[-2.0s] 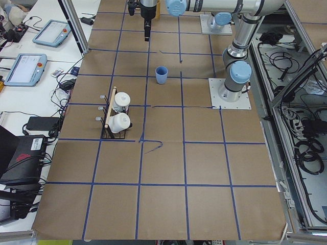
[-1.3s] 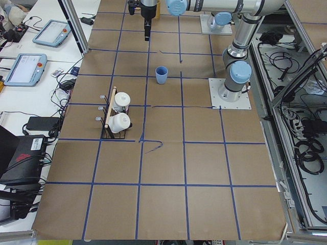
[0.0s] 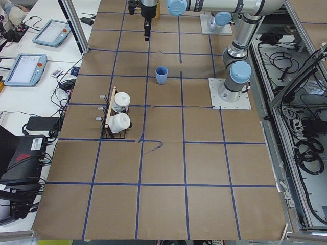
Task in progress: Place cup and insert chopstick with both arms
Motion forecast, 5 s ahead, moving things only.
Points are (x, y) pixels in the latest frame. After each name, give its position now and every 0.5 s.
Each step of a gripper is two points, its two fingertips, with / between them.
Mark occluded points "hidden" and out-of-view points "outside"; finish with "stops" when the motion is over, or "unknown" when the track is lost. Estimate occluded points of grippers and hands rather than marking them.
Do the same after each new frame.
blue plastic cup: (161, 75) (161, 75) (161, 75) (161, 75) (160, 72) (158, 68) (156, 64) (154, 58) (151, 51) (150, 46) (149, 46)
robot's left gripper: (147, 42)/(147, 31) (148, 44)/(149, 33) (154, 68)/(155, 57) (160, 80)/(161, 70) (164, 83)/(163, 73) (164, 80)/(164, 77) (158, 68)/(158, 68) (151, 52)/(151, 52) (149, 50)/(149, 50) (152, 49)/(152, 49) (151, 50)/(150, 46)

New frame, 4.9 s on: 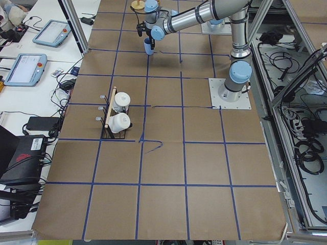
pink chopstick: hidden hidden hidden hidden hidden (140, 20) hidden hidden hidden (144, 39) (144, 39)
robot's left gripper: (152, 50)/(151, 48) (147, 47)/(146, 38) (141, 46)/(142, 35) (144, 43)/(145, 33) stops
robot's right gripper: outside outside outside outside outside (134, 11)/(134, 10) (136, 15)/(136, 15) (137, 18)/(138, 16) (137, 15)/(138, 9) (141, 8)/(142, 0) (147, 2)/outside

